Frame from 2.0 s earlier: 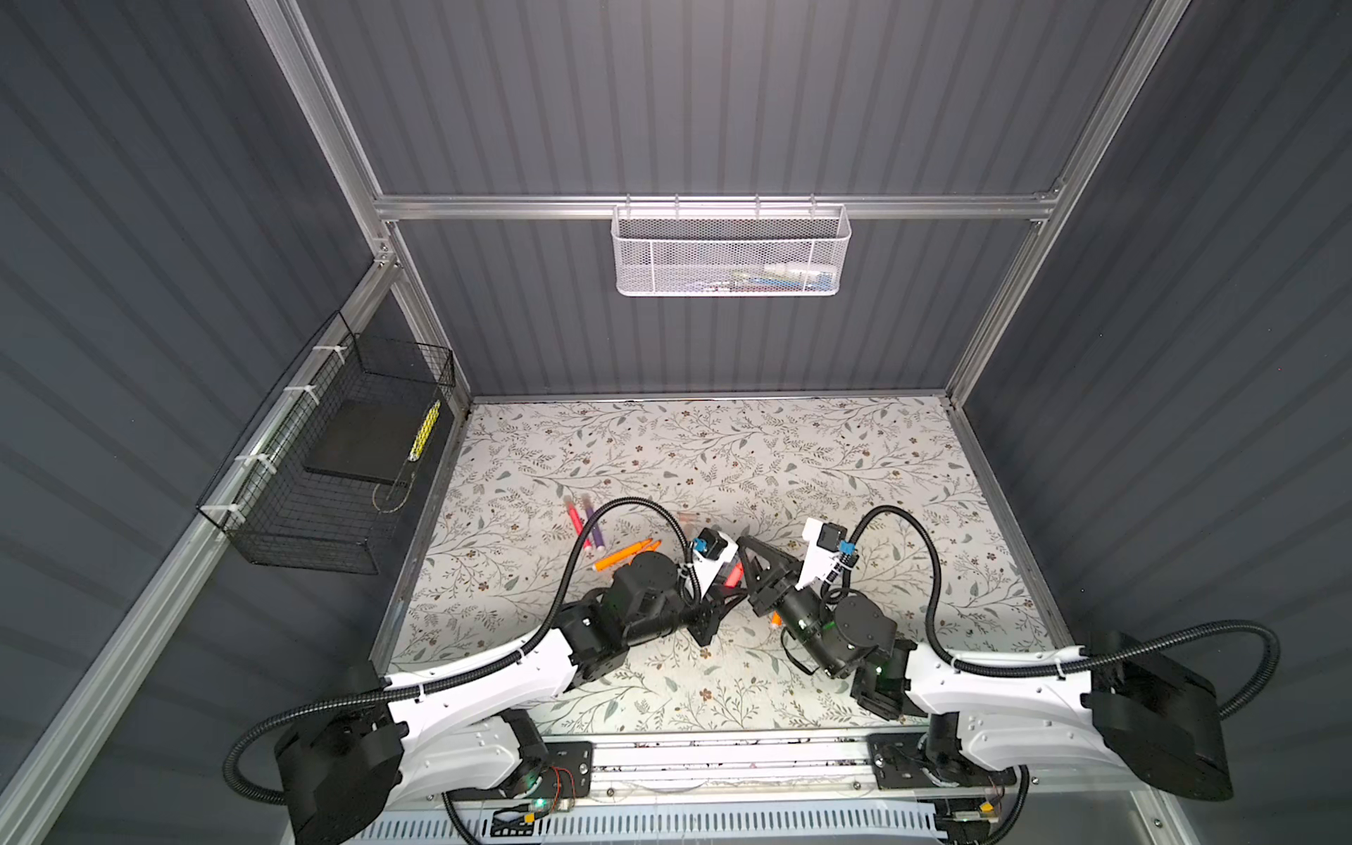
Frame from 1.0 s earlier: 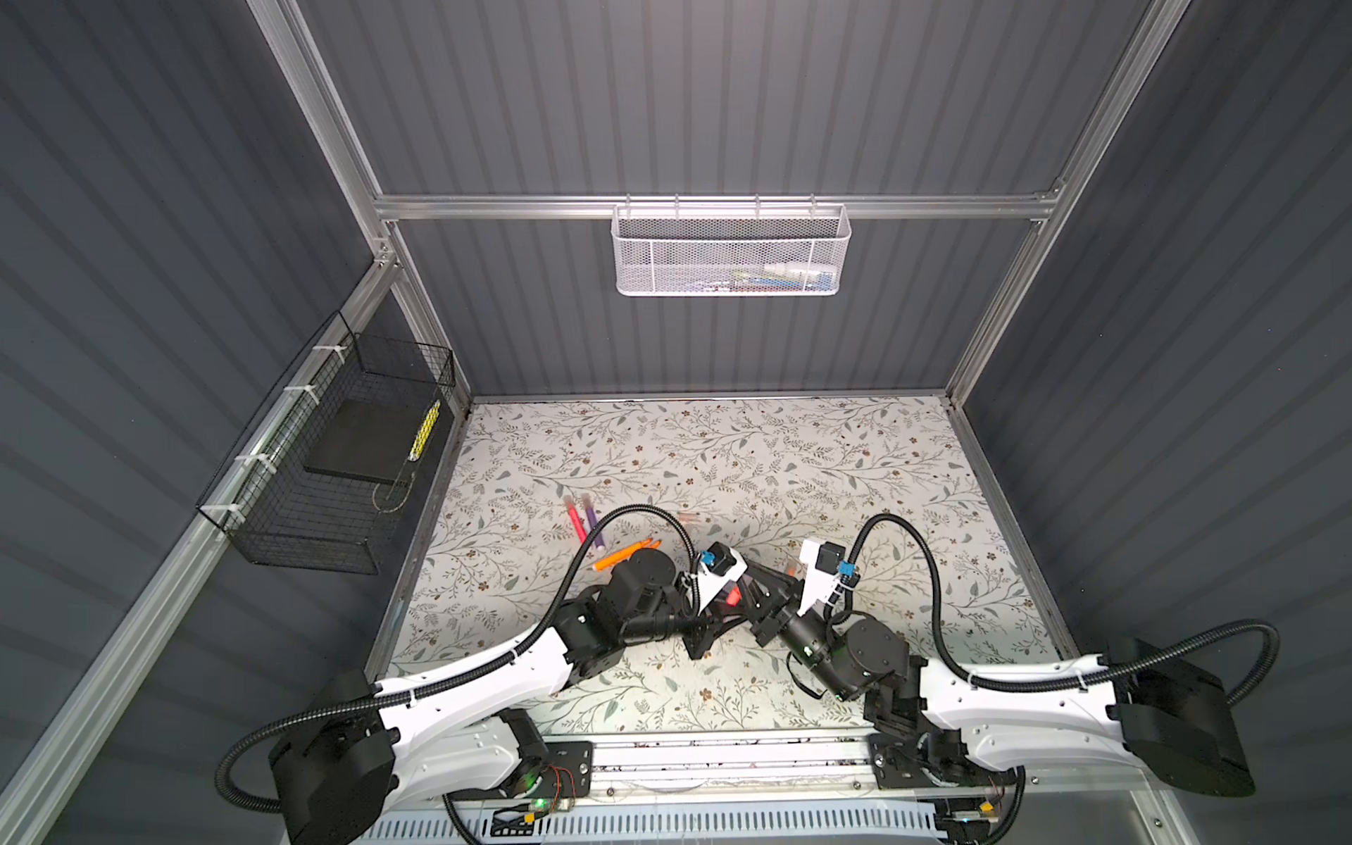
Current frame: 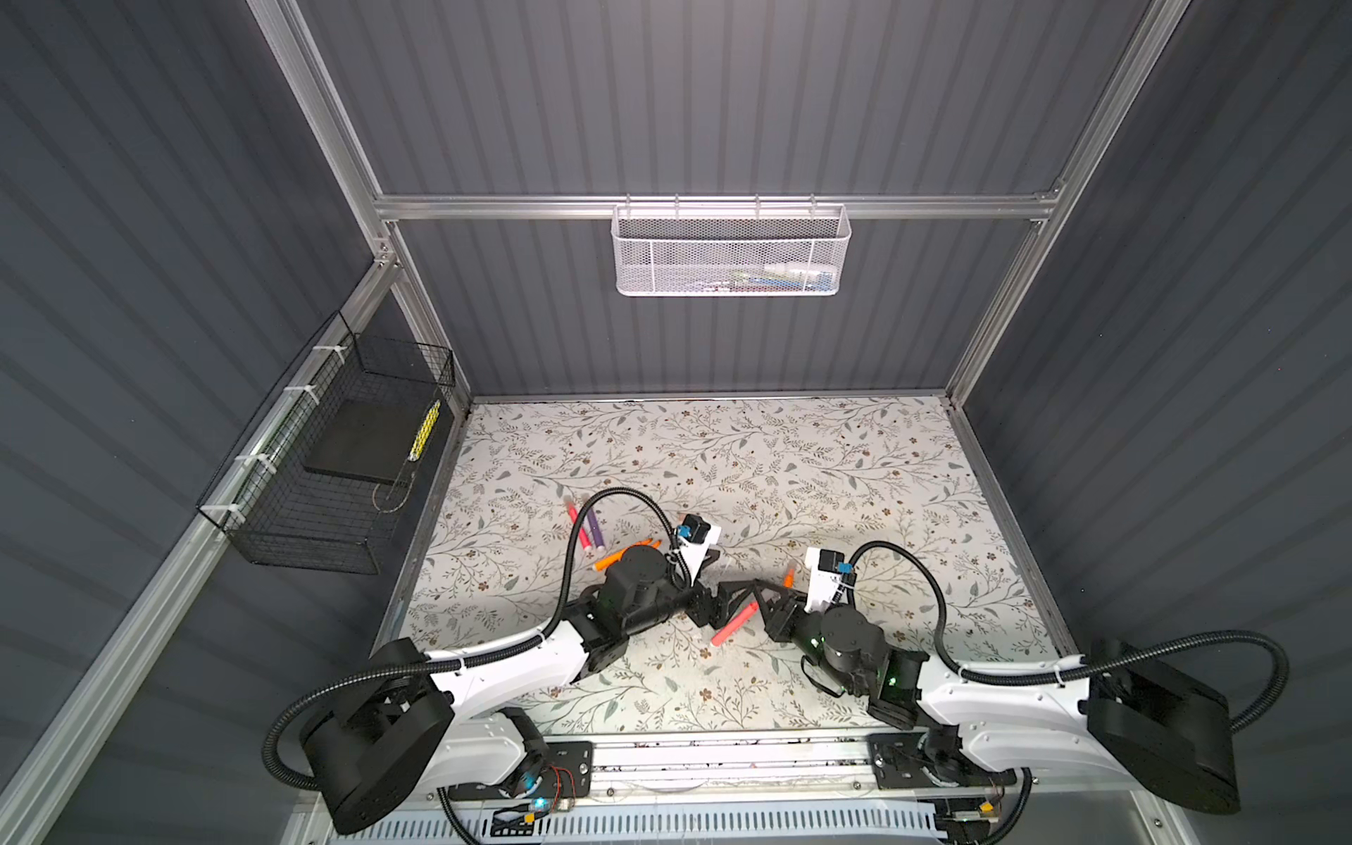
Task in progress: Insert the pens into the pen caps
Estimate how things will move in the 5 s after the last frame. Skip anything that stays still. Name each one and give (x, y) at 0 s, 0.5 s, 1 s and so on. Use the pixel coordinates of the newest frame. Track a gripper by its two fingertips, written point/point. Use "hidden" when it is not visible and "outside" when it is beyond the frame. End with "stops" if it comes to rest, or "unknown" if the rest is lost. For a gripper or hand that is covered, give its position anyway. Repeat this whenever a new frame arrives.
robot's left gripper: (721, 557)/(754, 586) (710, 553)/(747, 581) (722, 626)/(748, 655) (748, 632)/(752, 637) (741, 624)/(746, 630) (735, 608)/(741, 614) (729, 606)/(734, 612) (725, 504)/(726, 504) (688, 508)/(718, 527) (711, 597)/(735, 632) (733, 590)/(758, 628)
robot's right gripper: (754, 581)/(759, 582) (768, 578)/(774, 581) (770, 575)/(775, 577) (768, 575)/(773, 577) (758, 571)/(763, 572) (748, 561)/(753, 560) (746, 560)/(751, 561) (732, 625)/(737, 623) (758, 575)/(764, 575) stops

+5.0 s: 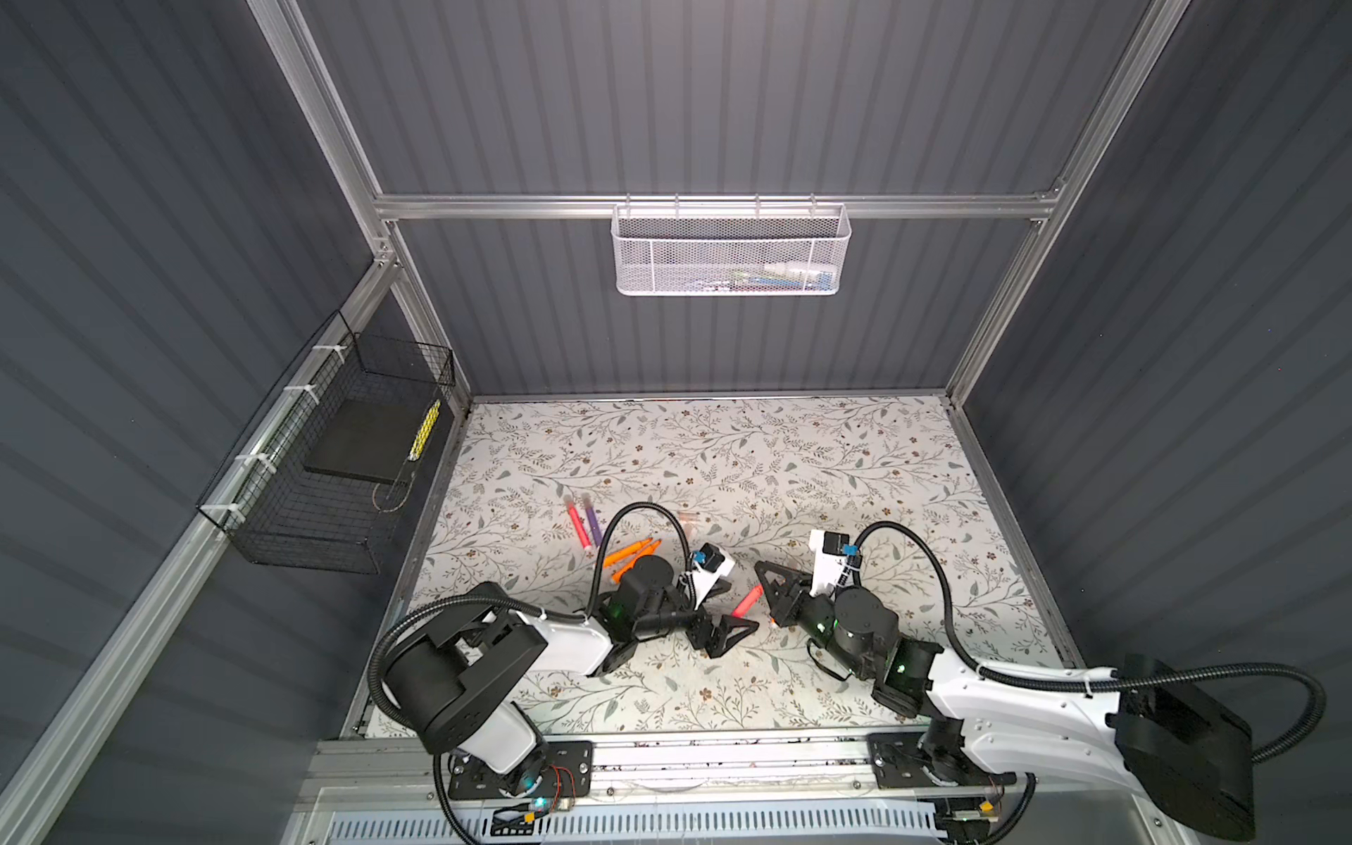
pink pen: (748, 602) (746, 598) (746, 583) (737, 575) (731, 578) (731, 560) (723, 538) (765, 575) hidden (765, 577) (765, 577)
robot's left gripper: (733, 590)/(757, 628) (754, 606)/(757, 611) (751, 589)/(755, 595) (735, 581)/(740, 587) (741, 592)/(744, 597) (733, 571)/(738, 576) (725, 561)/(731, 564) (761, 569)/(768, 573) (757, 567)/(778, 576) (703, 518)/(748, 533) (612, 550)/(657, 555)
robot's right gripper: (757, 564)/(763, 564) (750, 564)/(755, 565) (747, 555)/(752, 555) (738, 552)/(743, 552) (739, 560)/(742, 560) (737, 561)/(747, 562) (816, 579)/(842, 591) (816, 589)/(852, 603) (818, 585)/(853, 600) (816, 582)/(851, 597) (797, 586)/(834, 598)

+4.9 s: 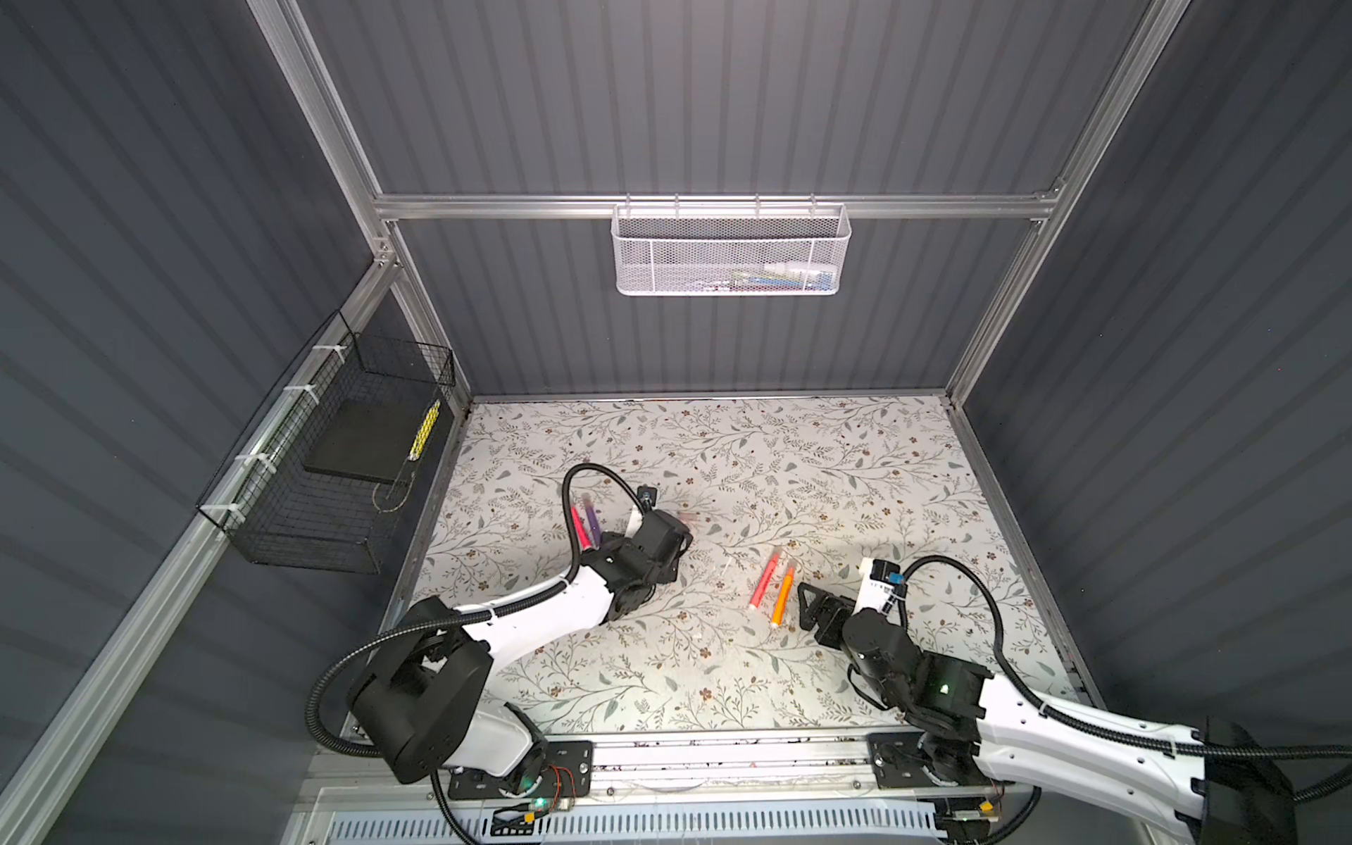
orange pen: hidden hidden hidden hidden hidden (708, 551) (717, 556) (719, 565) (714, 566) (709, 563) (648, 557)
robot's left gripper: (617, 541)/(663, 546) (612, 561)/(652, 567) (640, 564)/(664, 569) (640, 581)/(660, 583) (650, 579)/(657, 580) (692, 562)/(698, 565) (706, 577)/(712, 580) (710, 583)/(716, 587) (707, 578)/(726, 590) (714, 578)/(720, 581) (634, 556)/(641, 556)
robot's right gripper: (801, 585)/(838, 597) (796, 584)/(833, 597) (798, 581)/(835, 595) (798, 580)/(835, 594) (792, 579)/(828, 593) (720, 554)/(751, 562) (704, 548)/(724, 553) (708, 545)/(716, 546) (705, 543)/(710, 545) (696, 545)/(700, 547) (700, 526)/(721, 533)

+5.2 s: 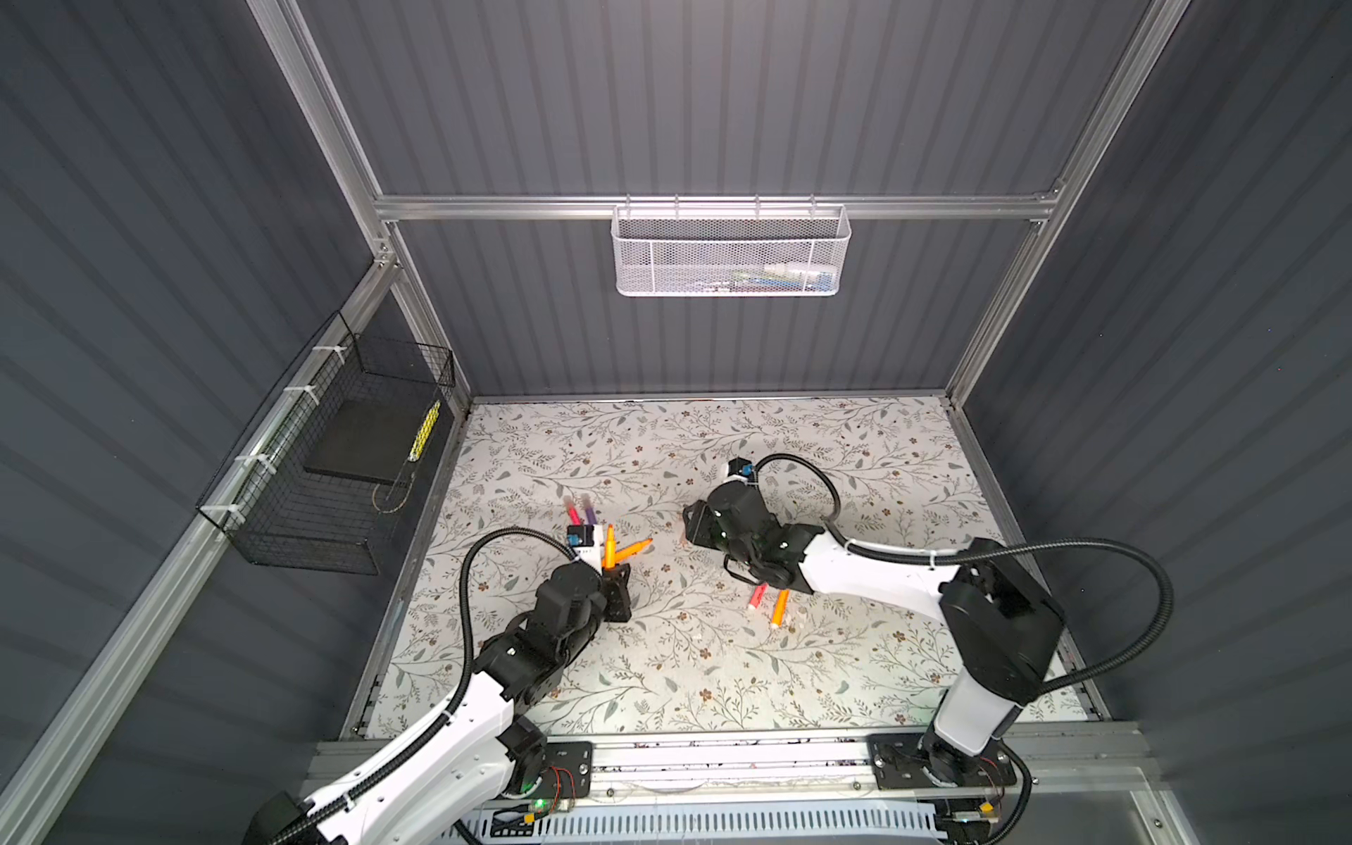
orange pen: (611, 553) (611, 560) (610, 557) (609, 557) (636, 569) (718, 604) (752, 607) (763, 602) (759, 596) stops
translucent pen cap: (684, 534) hidden hidden hidden hidden (777, 551) stops
robot's left gripper: (621, 568)/(629, 568) (622, 576)/(629, 576) (623, 575)/(630, 575) (622, 570)/(629, 570) (643, 581)/(650, 582) (730, 621)/(735, 626) (771, 625)/(777, 630) (772, 614)/(778, 619) (766, 612)/(771, 618) stops
robot's right gripper: (684, 511)/(706, 516) (675, 522)/(697, 523) (681, 531)/(699, 530) (684, 529)/(696, 528) (703, 540)/(711, 540) (770, 536)/(777, 539) stops

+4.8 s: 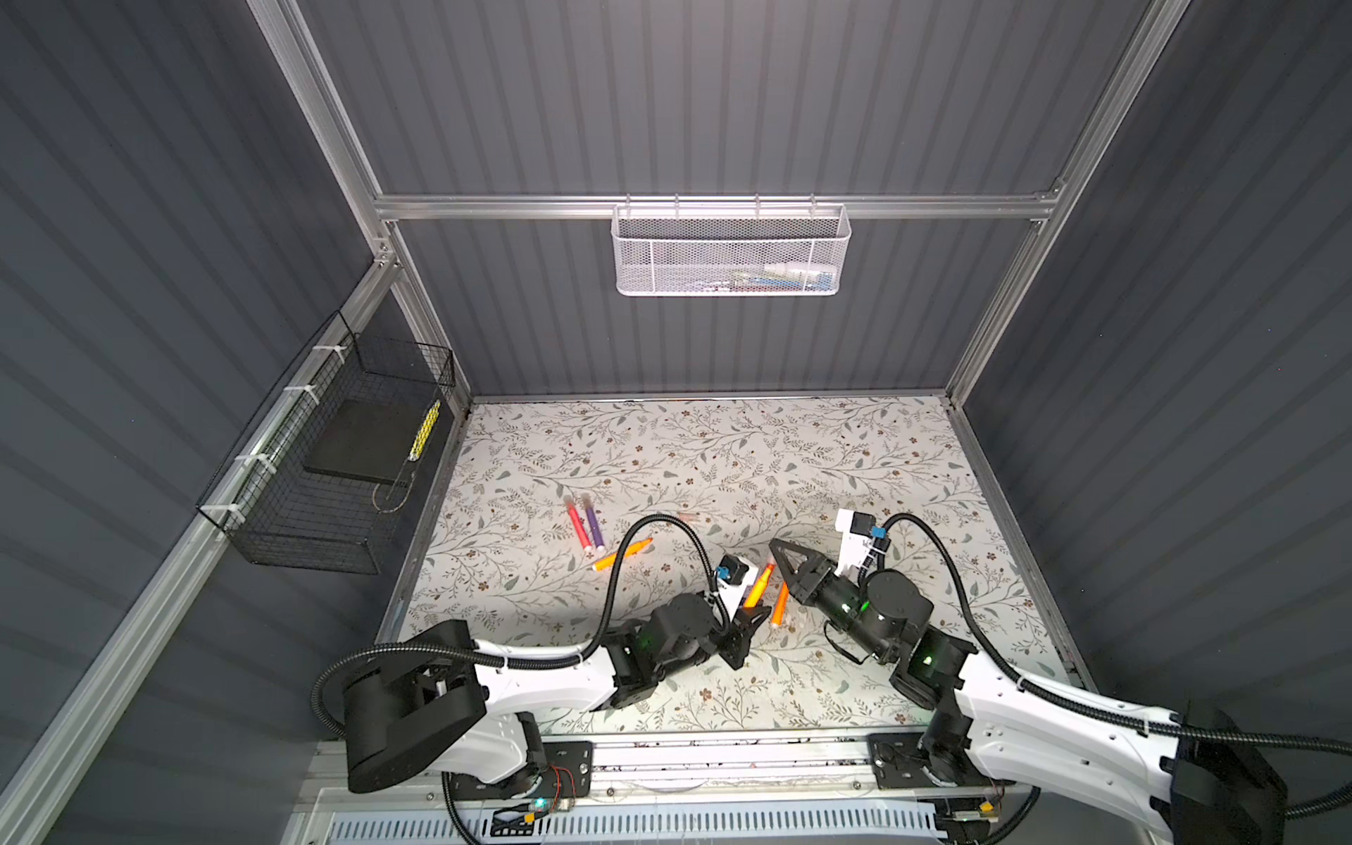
robot's left gripper: (764, 606)/(770, 611) (762, 604)/(768, 609) (765, 603)/(771, 608) (765, 604)/(772, 609) (769, 608)/(775, 614) (767, 606)/(773, 611) (766, 608)/(772, 614) (765, 608)/(771, 613) (766, 589)/(772, 593) (774, 581)/(779, 586) (768, 573)/(772, 580)

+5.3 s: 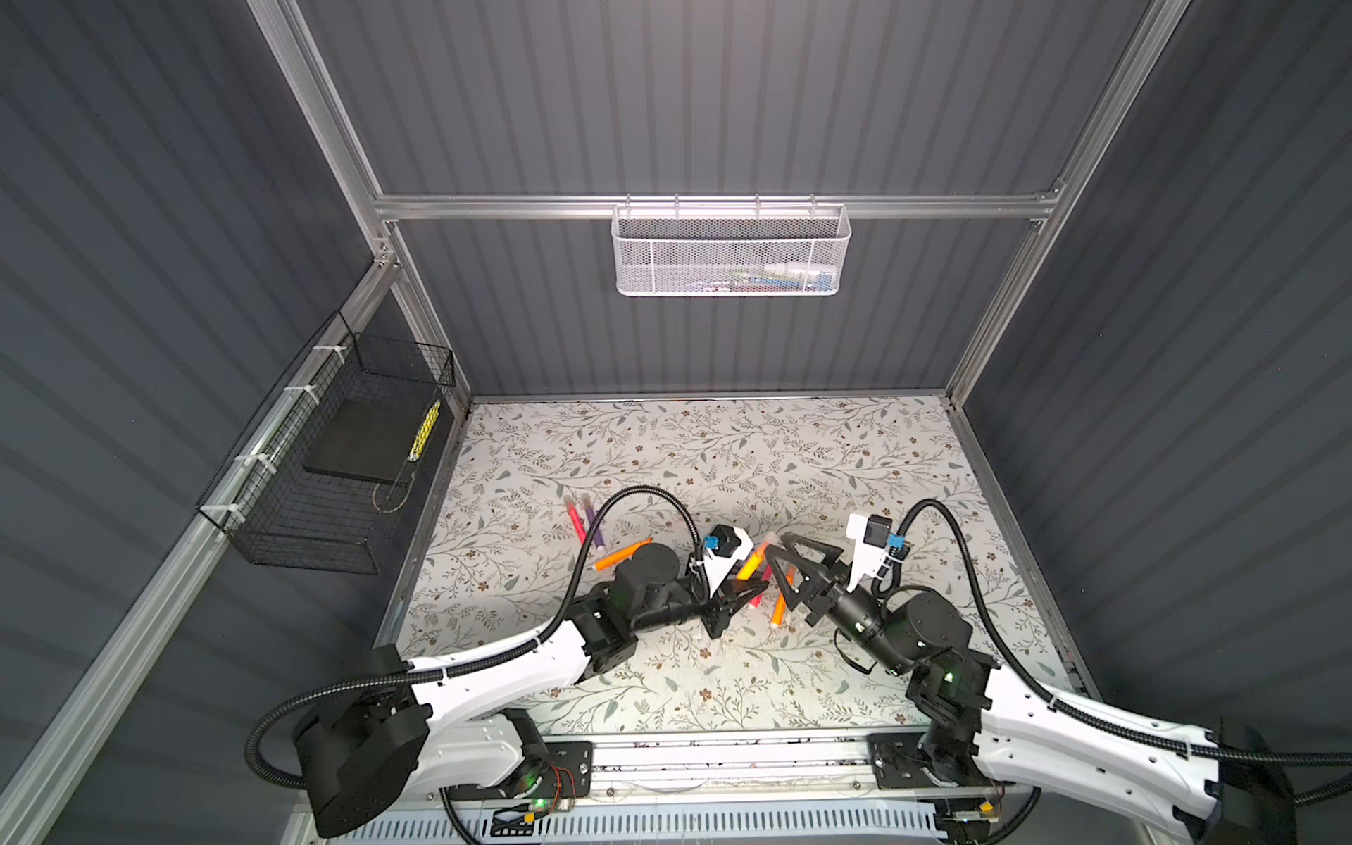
orange pen: (748, 568) (749, 572) (754, 569) (757, 563) (758, 560) (756, 569) (745, 577) (733, 581) (730, 587) stops
translucent pen cap: (765, 545) (763, 552) (767, 551) (772, 547) (773, 546) (775, 555) (762, 562) (746, 558) (738, 559) stops
robot's left gripper: (763, 579)/(768, 586) (763, 582)/(768, 589) (762, 584)/(766, 591) (767, 560)/(771, 567) (762, 559)/(767, 567) (762, 576)/(766, 584) (751, 588)/(755, 595) (653, 522)/(703, 547) (583, 558)/(638, 561) (597, 554)/(644, 557) (609, 554)/(652, 559)
robot's right gripper: (767, 548)/(783, 535) (761, 536)/(774, 529) (760, 531)/(764, 529) (771, 520)/(774, 518) (767, 526)/(771, 523) (769, 543)/(772, 539) (755, 547)/(759, 545) (745, 541)/(750, 542) (724, 537)/(730, 539) (741, 554)/(751, 557) (738, 548)/(762, 553)

